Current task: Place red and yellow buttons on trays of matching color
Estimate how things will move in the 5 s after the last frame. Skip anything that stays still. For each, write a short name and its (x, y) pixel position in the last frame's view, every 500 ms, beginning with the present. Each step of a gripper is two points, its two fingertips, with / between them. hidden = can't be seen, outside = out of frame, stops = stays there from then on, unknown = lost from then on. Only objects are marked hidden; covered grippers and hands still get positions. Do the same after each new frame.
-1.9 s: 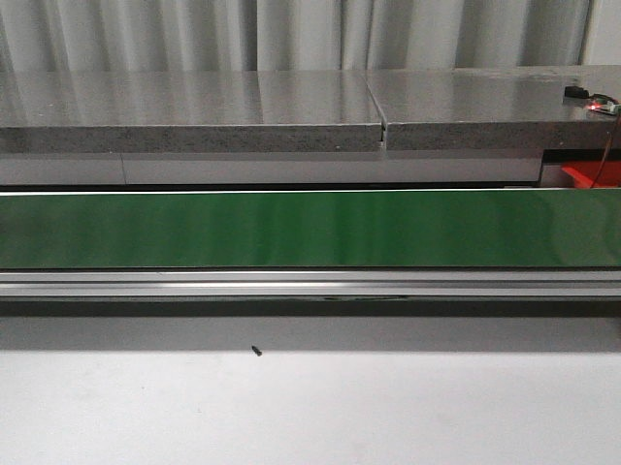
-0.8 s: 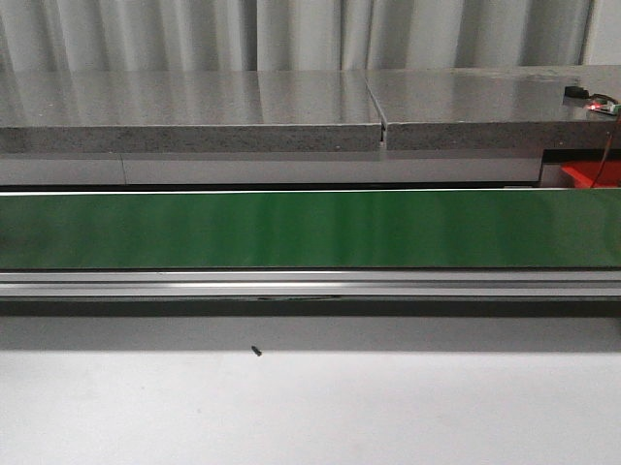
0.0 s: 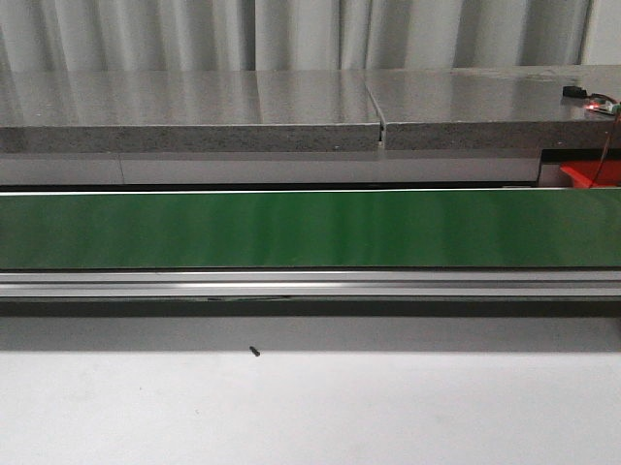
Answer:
yellow mushroom push button: hidden hidden (9, 198) (26, 194) (52, 193) (82, 193) (110, 193) (137, 193) (166, 192) (191, 192) (220, 192)

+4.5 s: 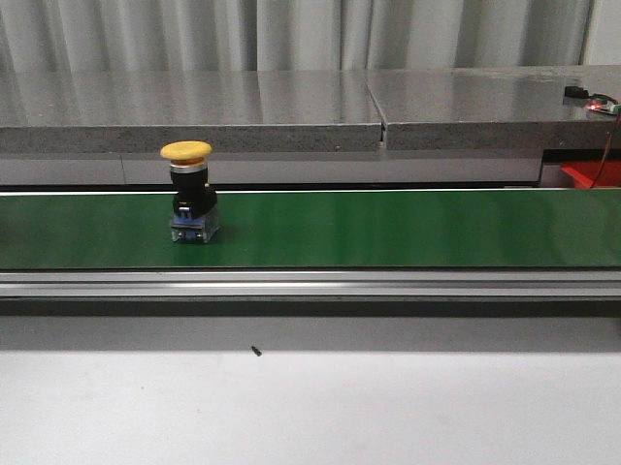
yellow mushroom push button: (191, 192) (220, 192) (249, 192) (277, 192) (306, 192) (336, 191) (363, 191) (390, 190) (419, 190) (445, 190) (475, 190)
yellow mushroom push button: hidden hidden (2, 208) (7, 199) (20, 190) (40, 189) (63, 189) (89, 188) (115, 188) (140, 187) (169, 187)
robot's right gripper: outside outside outside outside outside outside outside outside (533, 45)/(591, 61) (465, 115)/(518, 119) (452, 161)/(504, 162)

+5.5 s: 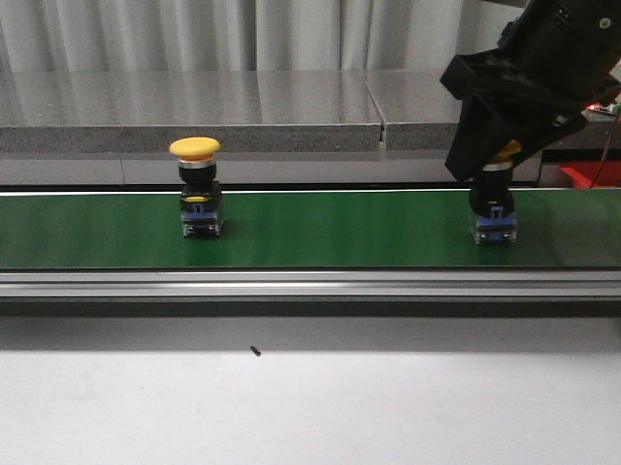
yellow mushroom push button: (198, 187) (228, 187) (257, 187) (285, 187) (311, 186) (339, 186) (368, 186) (397, 185) (424, 185) (451, 185) (478, 184)
robot's right gripper: (462, 162)/(493, 162) (610, 28)/outside outside outside outside outside outside outside outside (525, 103)/(578, 113) (502, 140)/(553, 148)

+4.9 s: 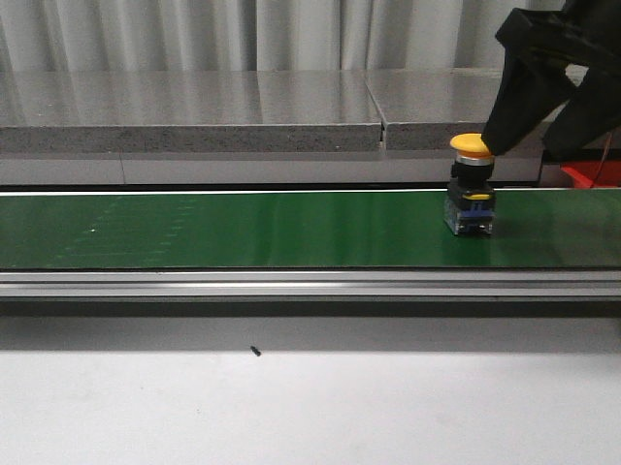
yellow mushroom push button: (473, 184) (502, 184) (531, 185) (536, 182) hidden hidden hidden hidden hidden hidden hidden
robot's right gripper: (503, 134)/(553, 143) (502, 138)/(552, 146) (505, 159)/(551, 162) (510, 165)/(543, 168) outside outside stops

